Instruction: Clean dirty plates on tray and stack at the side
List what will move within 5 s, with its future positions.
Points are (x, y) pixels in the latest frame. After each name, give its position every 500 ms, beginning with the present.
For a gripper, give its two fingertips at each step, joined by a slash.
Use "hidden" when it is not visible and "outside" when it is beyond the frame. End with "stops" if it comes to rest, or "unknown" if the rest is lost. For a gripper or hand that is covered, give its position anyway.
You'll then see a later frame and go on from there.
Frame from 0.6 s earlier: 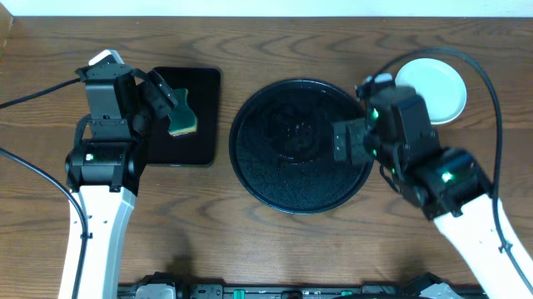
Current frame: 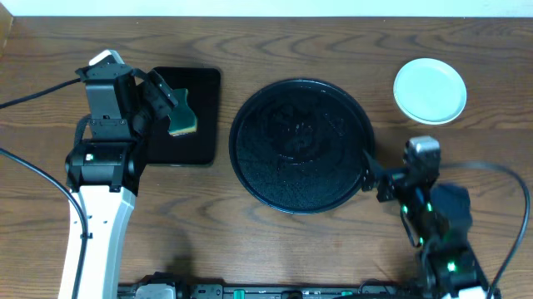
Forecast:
robot's left gripper: (128, 98)/(160, 78) (128, 98)/(160, 78) (128, 98)/(160, 78) (128, 98)/(160, 78) (128, 98)/(160, 78) (122, 112)/(162, 89) (136, 166)/(177, 156) (138, 179)/(177, 167) (140, 184)/(178, 173) (134, 175)/(176, 167) (138, 173)/(181, 168)
robot's right gripper: (363, 152)/(406, 145) (375, 172)/(416, 166) (392, 170)/(437, 169) stops

